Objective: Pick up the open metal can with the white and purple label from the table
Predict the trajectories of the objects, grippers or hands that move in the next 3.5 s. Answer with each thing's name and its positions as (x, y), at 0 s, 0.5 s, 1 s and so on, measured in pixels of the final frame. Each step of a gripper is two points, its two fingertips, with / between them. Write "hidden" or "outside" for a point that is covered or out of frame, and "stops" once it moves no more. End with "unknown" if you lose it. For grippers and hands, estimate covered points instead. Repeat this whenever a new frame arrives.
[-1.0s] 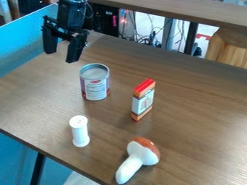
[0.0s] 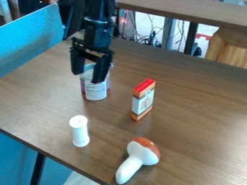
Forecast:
open metal can with white and purple label: (95, 82) (95, 82) (95, 82) (92, 81) (80, 78) (67, 73) (57, 70) (49, 67)
black robot gripper: (78, 73)/(97, 81) (88, 73)/(107, 82) (93, 72)/(111, 81) (89, 73)/(108, 83) (72, 68)/(91, 81) (59, 62)/(79, 74) (52, 58)/(72, 68) (46, 54)/(67, 63)

